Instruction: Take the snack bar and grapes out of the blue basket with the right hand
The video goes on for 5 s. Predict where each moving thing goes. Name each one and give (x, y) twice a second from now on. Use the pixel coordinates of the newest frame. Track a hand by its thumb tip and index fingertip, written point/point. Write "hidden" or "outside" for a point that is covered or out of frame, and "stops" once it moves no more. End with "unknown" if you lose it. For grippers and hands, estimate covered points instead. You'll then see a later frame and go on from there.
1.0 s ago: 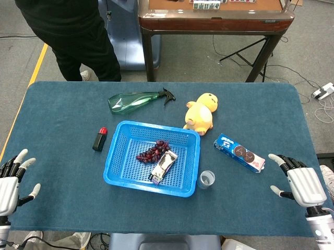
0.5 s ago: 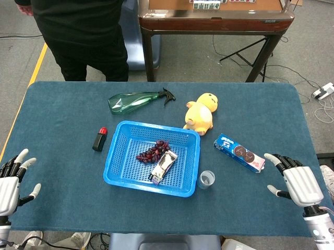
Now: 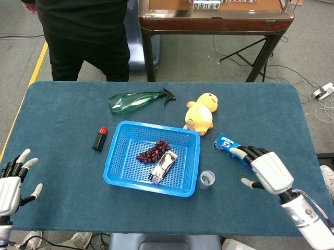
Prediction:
wrapped snack bar: (163, 167) (163, 167) (163, 167) (163, 167) (161, 167) (155, 164) (153, 161) (152, 156) (201, 131) (239, 130) (240, 134)
bunch of dark red grapes: (154, 152) (154, 152) (154, 152) (154, 152) (150, 150) stops
left robot hand: (41, 184)/(37, 159) (37, 186)/(32, 161) (37, 186)/(33, 161) (36, 186)/(31, 161) (34, 186)/(30, 162) (30, 187)/(25, 163) (30, 187)/(24, 163) (28, 187)/(22, 162) (29, 186)/(23, 162) stops
right robot hand: (242, 180)/(231, 149) (198, 173)/(177, 147) (173, 172)/(152, 151) (171, 176)/(149, 156) (167, 173)/(147, 155) (159, 173)/(142, 156) (157, 170)/(142, 154) (155, 162)/(142, 146) (203, 140)/(196, 120) (240, 138)/(237, 119) (233, 143)/(225, 113)

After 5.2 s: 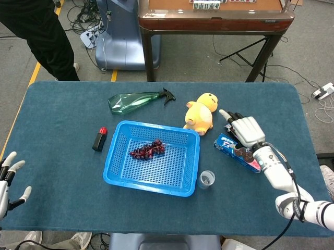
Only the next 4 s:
bunch of dark red grapes: (148, 151) (148, 151) (148, 151) (149, 152) (151, 156) (154, 150) (186, 140) (207, 144) (208, 154)
left robot hand: (30, 187)/(24, 162) (28, 188)/(22, 163) (25, 189)/(19, 164) (22, 190)/(15, 166) (21, 191)/(14, 166) (20, 191)/(13, 166) (22, 190)/(14, 165) (25, 189)/(19, 164) (28, 188)/(22, 163)
right robot hand: (231, 145)/(220, 111) (181, 158)/(158, 127) (156, 164)/(133, 137) (157, 165)/(137, 142) (156, 164)/(143, 148) (159, 156)/(146, 140) (188, 145)/(180, 127) (213, 147)/(203, 124) (221, 157)/(206, 125)

